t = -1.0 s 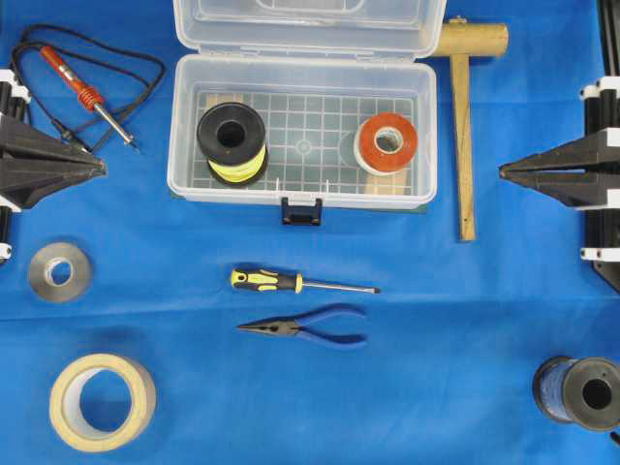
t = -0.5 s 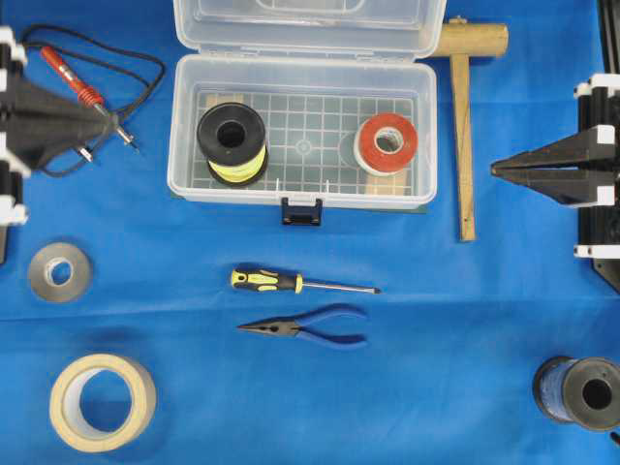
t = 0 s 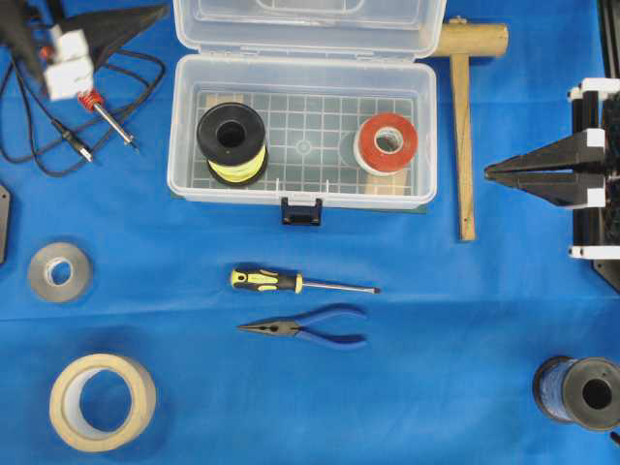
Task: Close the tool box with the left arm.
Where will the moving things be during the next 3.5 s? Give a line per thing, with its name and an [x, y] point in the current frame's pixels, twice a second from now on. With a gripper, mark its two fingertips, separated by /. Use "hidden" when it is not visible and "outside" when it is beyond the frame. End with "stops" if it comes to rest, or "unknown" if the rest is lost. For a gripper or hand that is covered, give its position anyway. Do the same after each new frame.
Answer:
clear plastic toolbox lid: [309, 23] [309, 23] [309, 23] [309, 23] [312, 30] [314, 61] [304, 116] [304, 116]
robot's left gripper: outside/[175, 11] outside outside outside outside/[315, 35] [286, 84]/[285, 163] [260, 140]/[253, 223] [170, 103]/[163, 198]
robot's right gripper: [504, 184]/[504, 172] [502, 187]/[501, 175] [496, 187]/[496, 175] [494, 177]/[494, 165] stops

